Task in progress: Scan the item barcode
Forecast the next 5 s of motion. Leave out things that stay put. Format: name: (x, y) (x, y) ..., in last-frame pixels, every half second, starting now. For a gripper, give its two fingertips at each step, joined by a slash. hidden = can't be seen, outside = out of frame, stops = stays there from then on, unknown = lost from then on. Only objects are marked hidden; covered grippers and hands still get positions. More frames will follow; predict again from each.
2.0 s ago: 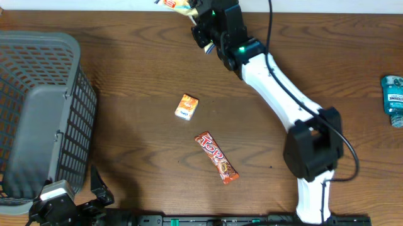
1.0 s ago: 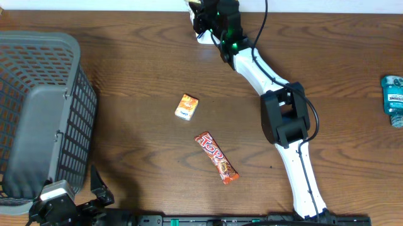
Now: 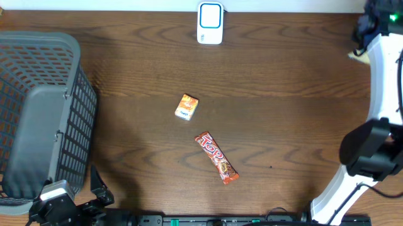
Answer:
yellow snack bag: (370, 41) (368, 70) (375, 79) (382, 88) (386, 93) stops
small orange packet: (186, 107) (186, 107) (186, 107) (186, 107) (186, 107) (186, 107) (187, 108) (187, 112) (188, 116) (191, 123) (194, 130)
robot's right gripper: (388, 41)/(388, 41) (372, 71)/(372, 71) (382, 90)/(388, 92) (377, 51)/outside (262, 30)/(288, 36) (195, 87)/(213, 89) (188, 100)/(200, 103) (187, 109)/(187, 109) (187, 116)/(187, 116) (195, 126)/(195, 126) (197, 131)/(197, 131)

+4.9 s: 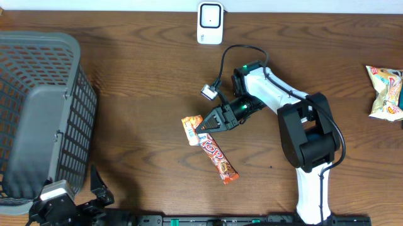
small orange packet: (194, 130) (195, 129) (199, 127) (199, 125) (212, 90) hidden hidden hidden hidden hidden (355, 73)
robot's right gripper: (197, 131)/(197, 131) (198, 130)/(198, 130) (201, 128)/(201, 128) (202, 128)/(202, 128) (214, 89)/(214, 89) (223, 17)/(223, 17) (216, 7)/(216, 7) (228, 17)/(228, 17) (316, 22)/(316, 22) (361, 63)/(370, 62) (337, 40)/(372, 44)

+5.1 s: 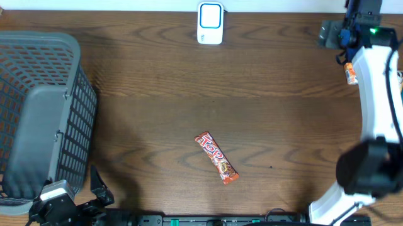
red Top candy bar: (217, 157) (217, 157) (217, 157) (217, 157) (217, 157) (218, 158) (218, 157) (221, 155) (224, 153) (218, 154) (206, 148)
robot's right gripper: (325, 28)/(362, 33) (259, 44)/(296, 40) (223, 96)/(251, 86) (212, 138)/(227, 127) (211, 156)/(220, 148) (202, 164)/(224, 145) (205, 168)/(223, 152) (204, 163)/(217, 152) (216, 152)/(216, 152) (214, 157)/(214, 157) (197, 153)/(197, 153)

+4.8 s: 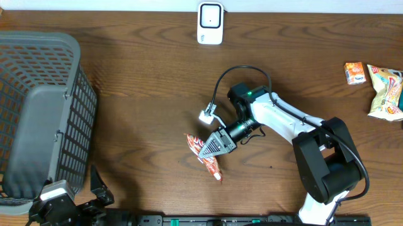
red Top candy bar: (205, 157) (209, 136) (208, 135) (208, 135) (208, 135) (210, 137) (209, 136) (210, 138) (211, 139) (214, 138) (214, 142)
robot's right gripper: (200, 155)/(200, 155) (205, 134)/(205, 134) (207, 106)/(207, 106) (199, 121)/(199, 121) (205, 127)/(205, 127) (202, 116)/(202, 116) (207, 131)/(207, 131) (214, 130)/(223, 123) (204, 145)/(216, 134) (210, 144)/(222, 134) (219, 152)/(219, 152)

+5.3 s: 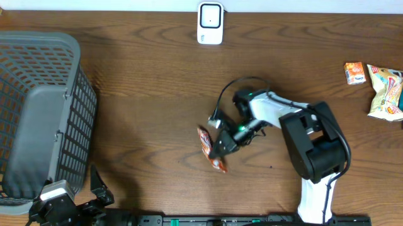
red Top candy bar: (211, 150) (200, 130) (198, 121) (200, 111) (203, 101) (206, 91) (209, 78) (212, 61) (210, 65) (216, 64) (221, 64)
robot's right gripper: (210, 156)/(210, 156) (200, 136)/(200, 136) (199, 128)/(199, 128) (193, 123)/(193, 123) (190, 136)/(190, 136) (202, 127)/(202, 127) (207, 74)/(207, 74) (209, 40)/(209, 40) (199, 62)/(222, 56) (198, 76)/(217, 69) (208, 72)/(232, 65)

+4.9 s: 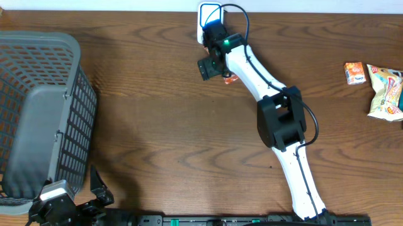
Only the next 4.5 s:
red Top candy bar: (220, 63) (221, 62) (212, 48) (214, 32) (289, 45) (345, 89) (358, 114) stops
robot's right gripper: (206, 72)/(229, 66) (223, 71)/(223, 71) (214, 41)/(214, 41) (217, 26)/(217, 26) (272, 61)/(272, 61) (363, 86)/(363, 86) (365, 78)/(395, 95) (351, 11)/(391, 30) (303, 21)/(346, 30) (275, 39)/(318, 42)

